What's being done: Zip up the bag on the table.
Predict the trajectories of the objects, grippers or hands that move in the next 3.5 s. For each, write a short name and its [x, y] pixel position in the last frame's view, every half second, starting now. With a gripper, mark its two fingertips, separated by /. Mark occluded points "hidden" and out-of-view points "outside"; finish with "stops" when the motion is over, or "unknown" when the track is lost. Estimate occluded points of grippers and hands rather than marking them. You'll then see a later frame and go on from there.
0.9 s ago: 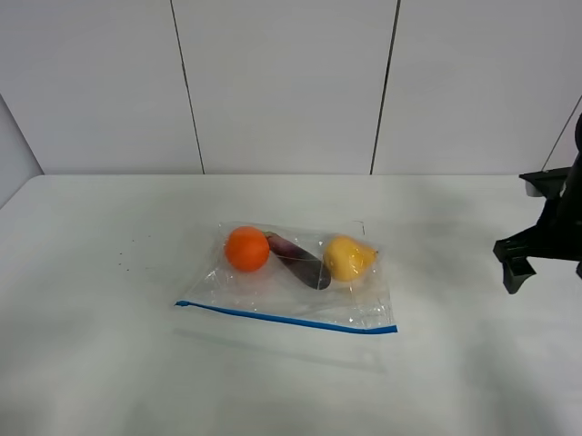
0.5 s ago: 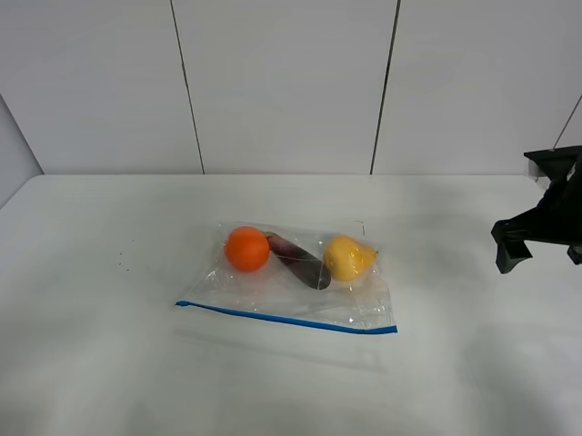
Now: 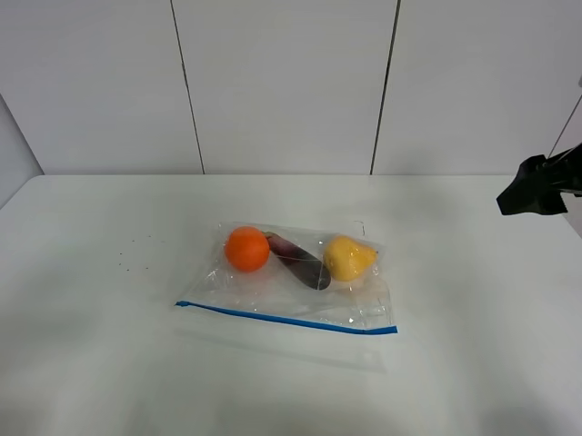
right gripper: [503, 214]/[547, 214] [552, 236]/[580, 241] outside outside outside outside outside outside

